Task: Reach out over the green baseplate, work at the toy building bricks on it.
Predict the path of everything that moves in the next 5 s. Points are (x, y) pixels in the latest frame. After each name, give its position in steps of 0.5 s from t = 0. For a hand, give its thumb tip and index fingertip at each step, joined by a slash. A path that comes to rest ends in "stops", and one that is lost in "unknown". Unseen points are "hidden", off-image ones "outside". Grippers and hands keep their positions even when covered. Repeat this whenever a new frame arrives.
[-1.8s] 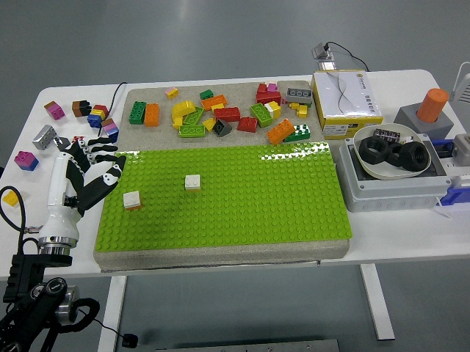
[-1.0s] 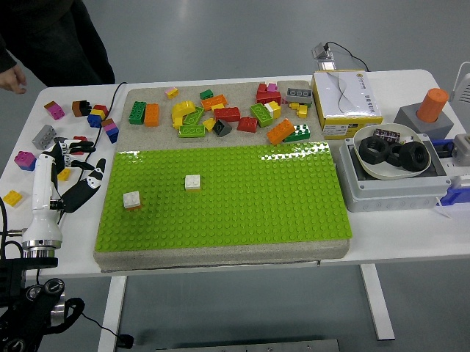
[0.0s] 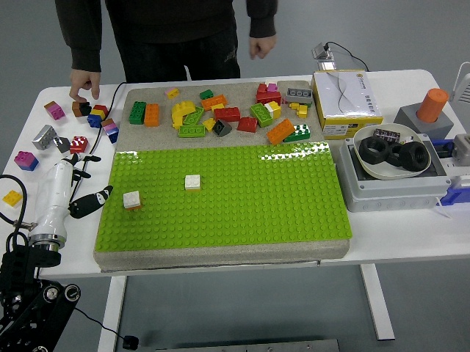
blue square brick: (95, 121) (138, 81) (176, 47) (189, 34) (194, 40) (193, 45) (186, 41) (181, 36) (161, 46) (134, 70) (134, 76)
red and yellow brick stack: (99, 113) (137, 75) (169, 43) (173, 31) (167, 25) (128, 66) (102, 91) stops
white and black robot hand: (111, 187)/(101, 159) (118, 193)/(108, 168) (125, 200)/(116, 177) (131, 209)/(122, 183) (131, 207)/(122, 183) (132, 207)/(125, 186) (134, 207)/(128, 188) (133, 206)/(129, 189) (132, 206)/(131, 190) (131, 205)/(131, 189) (128, 201)/(131, 189)
human hand on the left: (96, 98)/(85, 101) (139, 65)/(129, 76) (175, 37)/(168, 55) (177, 21)/(178, 42) (172, 15)/(171, 36) (134, 61)/(127, 73) (129, 71)/(121, 84) (161, 41)/(157, 61) (160, 37)/(157, 54) (137, 62)/(128, 77) (137, 69)/(128, 82)
human hand on the right: (253, 57)/(261, 57) (204, 40)/(213, 58) (169, 26)/(178, 56) (184, 24)/(189, 44) (188, 31)/(194, 50) (186, 37)/(191, 56) (184, 32)/(185, 51) (184, 27)/(181, 46) (198, 34)/(198, 50) (235, 54)/(239, 62) (252, 60)/(256, 63)

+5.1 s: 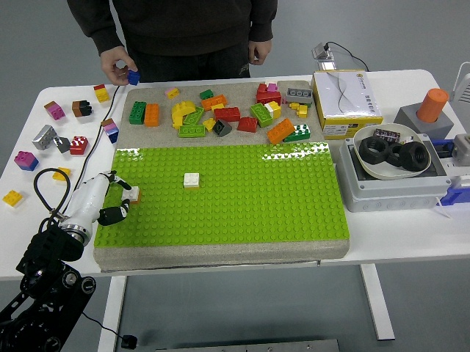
blue square brick: (133, 77) (131, 82) (131, 83) (130, 80) (132, 84) (134, 88) (129, 89) hidden hidden hidden hidden
human hand on the left: (137, 70)/(128, 83) (133, 76)/(128, 88) (136, 90)/(138, 95) (142, 87)/(140, 93) (147, 92)/(134, 103) (148, 98)/(130, 114) (142, 97)/(125, 116) (137, 113)/(131, 142) (136, 116)/(133, 149) stops

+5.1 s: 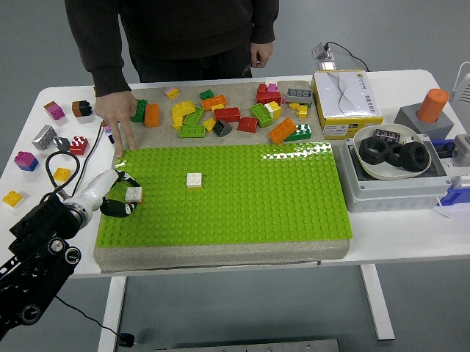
blue square brick: hidden hidden hidden hidden (117, 121) (104, 146) (111, 150) hidden hidden hidden hidden
white and black robot hand: (135, 203)/(140, 187) (135, 204)/(138, 188) (133, 206)/(135, 188) (137, 196)/(137, 180) (135, 188)/(137, 179) (129, 187)/(135, 182) (131, 200)/(134, 181) (131, 208)/(132, 180) (131, 207)/(133, 183) (136, 207)/(138, 185) (136, 202)/(140, 186)
human hand on the left: (134, 115)/(133, 149) (134, 115)/(133, 150) (134, 116)/(132, 151) (134, 115)/(133, 150) (129, 126)/(128, 152) (121, 152)/(115, 168) (132, 157)/(123, 167) (150, 152)/(141, 165) (154, 152)/(143, 173) (157, 153)/(154, 171) (162, 158)/(151, 176)
human hand on the right: (254, 64)/(257, 67) (253, 66)/(256, 69) (253, 67)/(256, 70) (253, 67)/(256, 70) (252, 62)/(256, 65) (245, 53)/(249, 55) (240, 49)/(245, 50) (243, 51)/(248, 53) (245, 50)/(249, 52) stops

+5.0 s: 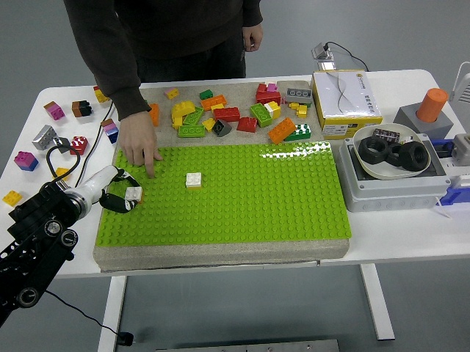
white and black robot hand: (136, 202)/(140, 186) (137, 201)/(141, 186) (137, 201)/(140, 186) (138, 202)/(141, 186) (139, 201)/(142, 186) (140, 202)/(140, 188) (142, 195)/(140, 181) (144, 168)/(139, 153) (148, 144)/(141, 130) (138, 132)/(131, 119) (130, 122)/(121, 106)
human hand on the left: (162, 158)/(151, 176) (155, 139)/(141, 158) (148, 133)/(141, 157) (145, 127)/(140, 158) (145, 127)/(142, 158) (145, 125)/(141, 158) (145, 125)/(141, 158) (144, 136)/(140, 154) (141, 184)/(137, 202) (136, 176)/(129, 195) (113, 148)/(107, 169)
human hand on the right: (248, 49)/(251, 51) (249, 54)/(253, 56) (251, 61)/(255, 64) (251, 62)/(255, 65) (253, 61)/(256, 64) (250, 60)/(254, 63) (250, 61)/(253, 64) (250, 62)/(254, 65) (250, 47)/(254, 49) (251, 53)/(254, 55) (250, 56)/(254, 59)

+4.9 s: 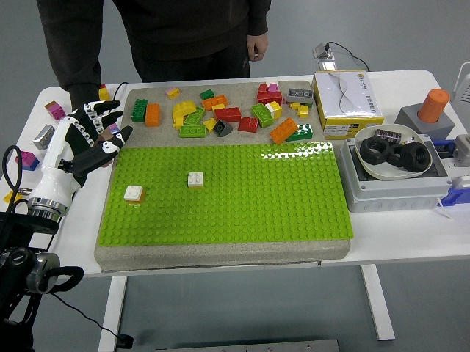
white and black robot hand: (131, 128)/(123, 113) (126, 102)/(113, 81) (156, 133)/(148, 116) (173, 163)/(173, 139) (178, 181)/(184, 165) (160, 176)/(167, 162) (137, 175)/(145, 163) (121, 182)/(132, 168) (128, 205)/(137, 172) (131, 204)/(138, 171) (131, 207)/(138, 180)
human hand on the left: (115, 143)/(107, 164) (103, 169)/(107, 189) (135, 129)/(132, 143) (151, 111)/(145, 131) stops
human hand on the right: (251, 58)/(255, 61) (246, 47)/(249, 49) (242, 52)/(246, 54) (242, 59)/(246, 61) (244, 69)/(248, 72) (247, 75)/(254, 77) (249, 76)/(255, 77) (250, 75)/(255, 76) stops

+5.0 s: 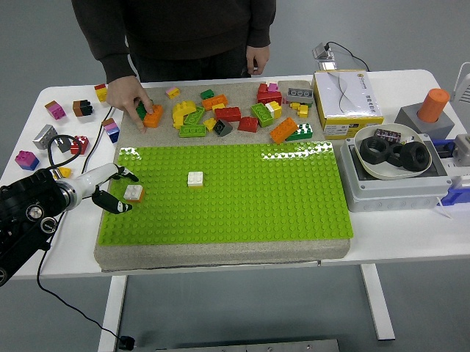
white and orange brick stack: (134, 194) (134, 194) (135, 194) (147, 177) (175, 170) (176, 175) (178, 177) (180, 179) stops
blue square brick: hidden hidden hidden hidden (117, 114) (121, 199) (123, 202) stops
white and black robot hand: (131, 207)/(138, 180) (131, 200)/(139, 186) (132, 199)/(140, 185) (145, 183)/(151, 168) (173, 177)/(178, 161) (174, 181)/(181, 166) (176, 183)/(183, 168) (178, 185)/(184, 170) (182, 183)/(189, 169) (181, 183)/(188, 169) (184, 186)/(188, 170)
human hand on the left: (153, 112)/(144, 132) (153, 112)/(144, 132) (154, 112)/(145, 132) (153, 112)/(144, 132) (120, 107)/(119, 122) (117, 183)/(114, 199) (29, 90)/(20, 104) outside outside outside outside
human hand on the right: (250, 72)/(253, 74) (250, 73)/(253, 75) (250, 74)/(254, 76) (250, 73)/(253, 75) (248, 70)/(251, 73) (203, 32)/(208, 34) (140, 38)/(145, 42) (81, 32)/(87, 35) outside outside outside

